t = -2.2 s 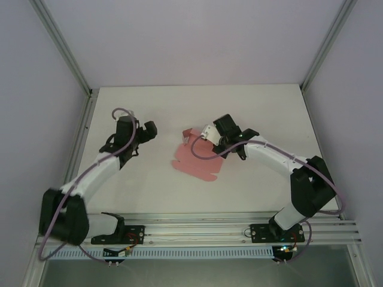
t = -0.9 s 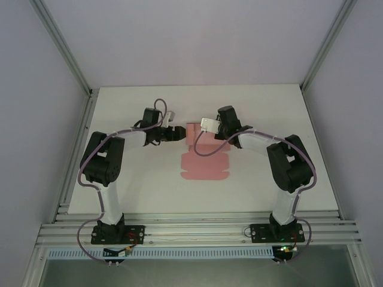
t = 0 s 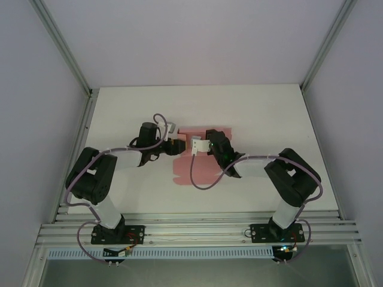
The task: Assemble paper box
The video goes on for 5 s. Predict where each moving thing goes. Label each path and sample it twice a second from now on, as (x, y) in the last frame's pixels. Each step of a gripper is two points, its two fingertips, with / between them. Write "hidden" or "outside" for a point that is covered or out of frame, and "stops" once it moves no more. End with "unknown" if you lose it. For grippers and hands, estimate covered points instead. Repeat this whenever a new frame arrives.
pink paper box: (202, 153) (202, 146) (202, 151) (202, 150) (203, 149) (203, 149) (203, 149) (202, 147) (203, 145) (203, 151) (203, 152)
robot's left gripper: (179, 141)/(187, 144) (173, 143)/(187, 148) (158, 140)/(176, 143) (169, 142)/(177, 144) (182, 138)/(188, 140) (186, 137)/(188, 138) (184, 135)/(185, 135) (184, 134)/(185, 135) (183, 131)/(183, 131) (182, 138)/(182, 139) (183, 139)/(184, 139)
robot's right gripper: (209, 130)/(209, 130) (211, 125)/(211, 125) (210, 133)/(210, 133) (211, 134)/(211, 134) (211, 134)/(211, 134) (213, 135)/(213, 135) (213, 136)/(213, 136) (212, 139)/(213, 133) (230, 111)/(255, 98) (223, 130)/(233, 127) (222, 132)/(226, 131)

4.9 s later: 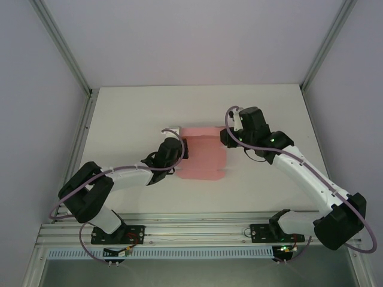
pink paper box: (203, 152) (202, 151) (205, 142) (206, 138) (205, 138) (205, 140) (205, 141) (204, 150) (201, 161) (199, 161) (199, 158)
robot's left gripper: (183, 138)/(183, 138) (184, 138)/(185, 138) (185, 133)/(185, 133) (185, 129)/(185, 129) (190, 129)/(191, 129) (191, 130)/(192, 130) (192, 129)/(192, 129) (191, 132)/(191, 132) (192, 140)/(192, 140) stops
robot's right gripper: (222, 133)/(227, 132) (210, 133)/(214, 133) (218, 130)/(229, 129) (239, 141)/(257, 145) (228, 136)/(243, 136) (228, 129)/(243, 127) (218, 130)/(233, 127) (238, 146)/(255, 138) (246, 141)/(264, 133) (224, 153)/(231, 142) (216, 153)/(222, 143)

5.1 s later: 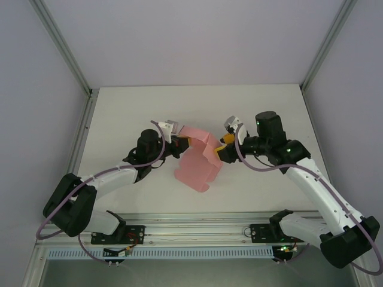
pink paper box: (199, 157) (196, 156) (195, 155) (197, 154) (205, 147) (206, 142) (207, 136) (205, 137) (200, 147) (194, 168) (191, 168)
robot's left gripper: (190, 138)/(190, 138) (187, 137)/(188, 137) (184, 139)/(184, 139) (185, 140)/(186, 140) (182, 138)/(183, 137) (180, 138)/(181, 138) (179, 137)/(180, 136) (179, 137)/(179, 137) (176, 139)/(176, 139) (183, 153)/(183, 153) (183, 153)/(184, 153)
robot's right gripper: (215, 149)/(221, 139) (208, 143)/(217, 132) (207, 143)/(215, 132) (206, 146)/(215, 134) (215, 122)/(217, 121) (214, 115)/(215, 114) (212, 109)/(213, 109) (209, 111)/(213, 108) (204, 137)/(222, 123) (228, 136)/(249, 129) (232, 141)/(253, 135)

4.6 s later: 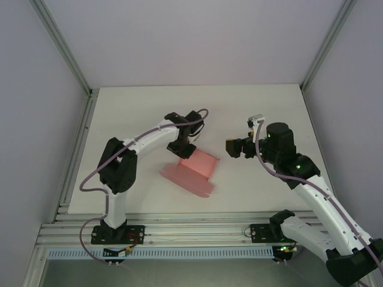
pink paper box: (192, 171) (190, 167) (189, 160) (195, 158) (195, 158) (195, 158) (194, 160) (185, 160) (187, 158) (189, 152) (190, 141)
robot's left gripper: (182, 154)/(183, 155) (184, 152)/(184, 152) (191, 149)/(191, 149) (200, 139)/(201, 149) (201, 114)/(209, 135) (114, 126)/(138, 123) (118, 144)/(140, 140) (120, 143)/(142, 139) (119, 139)/(142, 135) (145, 140)/(164, 145) (155, 133)/(170, 143)
robot's right gripper: (229, 138)/(249, 132) (233, 141)/(254, 136) (236, 143)/(257, 138) (239, 143)/(260, 139) (235, 145)/(254, 139) (210, 133)/(212, 114) (190, 138)/(184, 123) (192, 136)/(191, 134) (202, 135)/(202, 135) (210, 135)/(210, 135) (208, 130)/(208, 130)

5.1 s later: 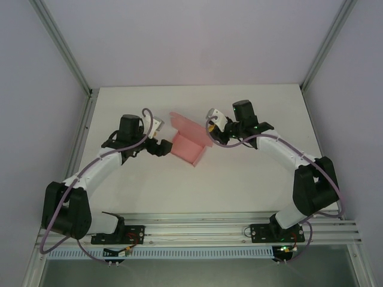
pink paper box: (190, 139) (190, 140) (190, 141) (190, 142) (191, 143) (193, 136) (193, 132) (192, 131) (190, 137) (188, 149) (179, 152)
robot's left gripper: (156, 133)/(170, 143) (158, 122)/(170, 133) (167, 118)/(173, 129) (172, 122)/(175, 128) (177, 127)/(178, 129) (178, 125)/(178, 125) (179, 116)/(180, 116) (177, 122)/(177, 122) (178, 131)/(178, 131) (173, 145)/(181, 146) (150, 151)/(171, 152)
robot's right gripper: (208, 130)/(208, 130) (208, 131)/(212, 123) (210, 139)/(218, 131) (211, 140)/(216, 136) (213, 139)/(213, 139) (214, 131)/(214, 131) (210, 119)/(210, 119) (206, 124)/(206, 124) (206, 134)/(206, 134) (205, 142)/(205, 142) (199, 146)/(199, 146)

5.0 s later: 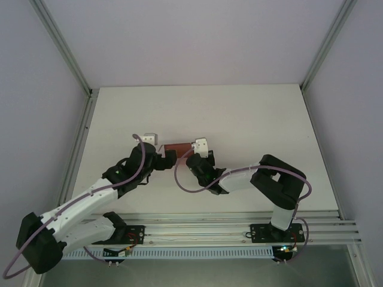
pink paper box: (179, 152) (180, 156) (181, 158) (181, 158) (182, 158) (182, 158) (182, 158) (181, 158) (179, 157) (179, 152) (193, 149)
robot's left gripper: (151, 150)/(172, 152) (143, 148)/(164, 142) (156, 156)/(169, 154) (159, 160)/(170, 158) (158, 159)/(171, 157) (157, 155)/(167, 151) (163, 157)/(166, 155) (162, 158)/(164, 157) (160, 157)/(161, 156) (152, 147)/(166, 143) (174, 135)/(186, 157)
robot's right gripper: (199, 146)/(199, 146) (196, 157)/(201, 156) (193, 176)/(212, 166) (192, 151)/(211, 149) (190, 155)/(209, 154) (192, 147)/(210, 148) (189, 150)/(206, 153) (185, 149)/(198, 154) (182, 148)/(189, 152) (185, 145)/(189, 149) (203, 141)/(206, 149)

